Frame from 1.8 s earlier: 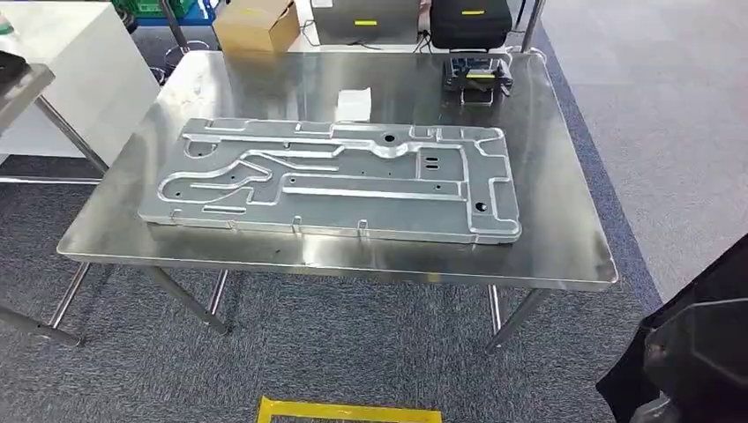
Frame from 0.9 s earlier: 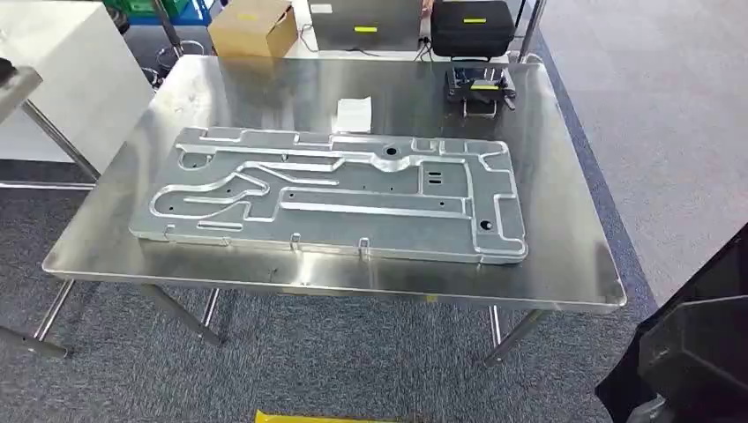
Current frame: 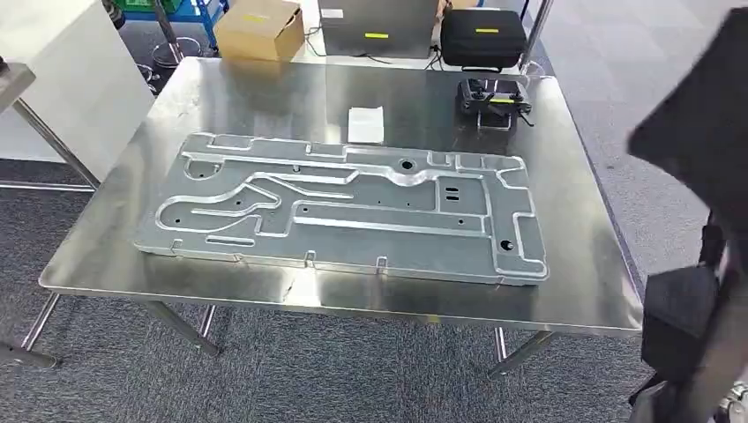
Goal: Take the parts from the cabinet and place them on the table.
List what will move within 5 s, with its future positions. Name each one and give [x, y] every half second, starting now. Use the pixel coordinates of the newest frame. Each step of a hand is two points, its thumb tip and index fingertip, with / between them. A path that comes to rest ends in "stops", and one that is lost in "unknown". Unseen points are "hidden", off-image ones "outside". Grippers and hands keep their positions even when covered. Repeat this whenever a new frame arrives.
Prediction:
black plastic license plate holder: [720, 222] [588, 259] [563, 234] [538, 208] [465, 204] [366, 226] [447, 223] [536, 237] [552, 223] [553, 176] [489, 184]
right robot hand: outside [637, 347]/[640, 326] [600, 299]/[603, 278] [562, 251]/[566, 231] [492, 227]/[492, 207] [406, 237]/[401, 218] [470, 243]/[468, 224] [549, 264]/[552, 244] [567, 251]/[569, 229] [568, 202]/[569, 180] [509, 205]/[508, 185]

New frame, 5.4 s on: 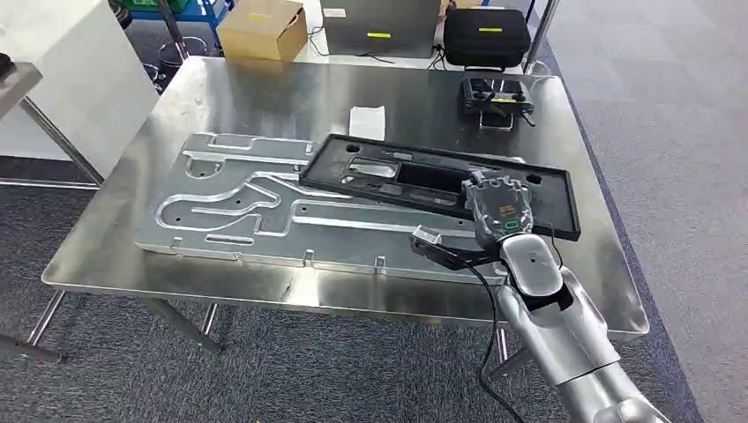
black plastic license plate holder: [443, 182] [451, 206] [452, 212] [452, 219] [450, 227] [446, 233] [445, 235] [445, 235] [445, 235] [434, 222] [428, 199]
right robot hand: [467, 202]/[465, 182] [475, 227]/[472, 207] [475, 233]/[473, 212] [475, 239]/[473, 218] [463, 260]/[469, 212] [446, 271]/[469, 203] [490, 272]/[531, 195] outside outside outside outside

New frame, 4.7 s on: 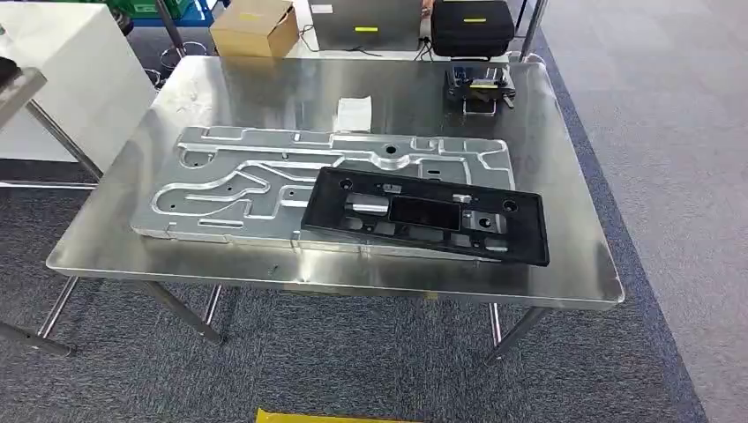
black plastic license plate holder: [427, 214] [430, 189] [433, 164] [429, 139] [424, 112] [423, 90] [415, 76] [427, 72] [446, 72] [492, 80] [552, 97]
right robot hand: outside outside outside [690, 388]/[708, 376] [673, 392]/[689, 376] [639, 400]/[655, 381] [609, 412]/[620, 394] [608, 421]/[619, 407] outside outside outside

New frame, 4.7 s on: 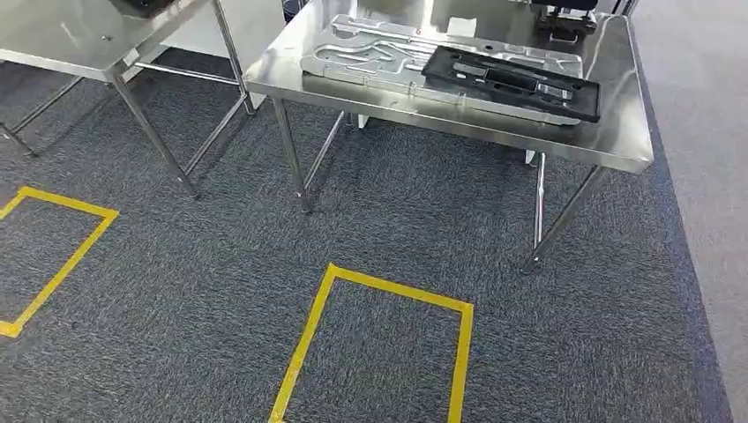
black plastic license plate holder: [511, 83] [580, 107] [649, 130] [719, 154] [741, 167] hidden hidden hidden hidden hidden hidden

